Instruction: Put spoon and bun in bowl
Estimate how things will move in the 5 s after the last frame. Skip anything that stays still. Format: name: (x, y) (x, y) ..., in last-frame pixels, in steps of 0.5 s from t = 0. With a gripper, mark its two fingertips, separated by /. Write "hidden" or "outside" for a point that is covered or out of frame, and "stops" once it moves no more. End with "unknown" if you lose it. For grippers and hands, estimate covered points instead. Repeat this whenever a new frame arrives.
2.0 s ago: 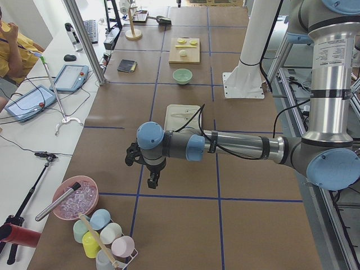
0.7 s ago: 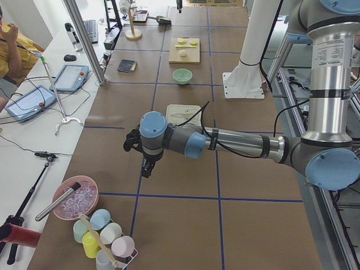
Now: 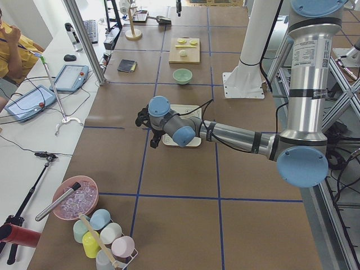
white spoon: (182, 115) (182, 115) (182, 115) (182, 115) (182, 115) (182, 115) (182, 103) (180, 83) (179, 77) stops
robot's left gripper: (156, 145)/(164, 131) (165, 122)/(169, 109) (170, 119)/(173, 107) (174, 118)/(176, 108) (174, 118)/(176, 111) (175, 117)/(176, 114) (176, 107)/(177, 105) (175, 84)/(175, 82) (173, 76)/(172, 74) (173, 77)/(172, 74) (175, 77)/(173, 71)

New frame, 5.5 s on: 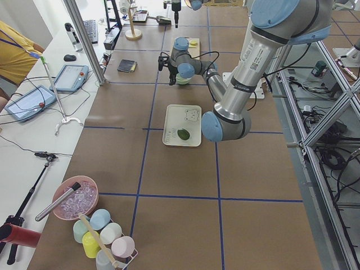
white bun: hidden hidden hidden (183, 53) (183, 53) (183, 53) hidden hidden hidden hidden (183, 76)
robot's left gripper: (170, 86)/(170, 80) (165, 94)/(166, 87) (165, 95)/(166, 88) (164, 95)/(166, 88) (164, 95)/(166, 88) (165, 94)/(166, 87) (165, 93)/(167, 85) (165, 93)/(167, 86) (165, 93)/(167, 86) (165, 97)/(166, 90) (154, 112)/(158, 104)
robot's right gripper: (179, 30)/(179, 26) (184, 48)/(184, 42) (186, 53)/(187, 47) (184, 56)/(185, 50) (184, 56)/(184, 52) (184, 55)/(184, 53) (181, 56)/(181, 54) (181, 68)/(183, 67) (182, 72)/(184, 70) (181, 70)/(185, 66) (176, 51)/(180, 46)

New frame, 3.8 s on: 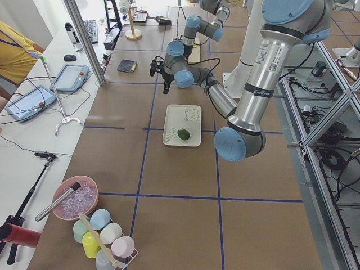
robot's left gripper: (165, 93)/(167, 86) (165, 95)/(167, 87) (159, 105)/(161, 98) (148, 126)/(154, 118) (137, 162)/(145, 153) (142, 177)/(151, 165) (146, 180)/(156, 162) (153, 186)/(161, 167) (157, 188)/(165, 169) (154, 186)/(162, 167) (156, 192)/(164, 172)
robot's right gripper: (182, 72)/(184, 70) (182, 72)/(185, 69) (178, 60)/(182, 55) (175, 35)/(176, 30) (173, 16)/(173, 11) (175, 9)/(174, 5) (177, 10)/(176, 5) stops

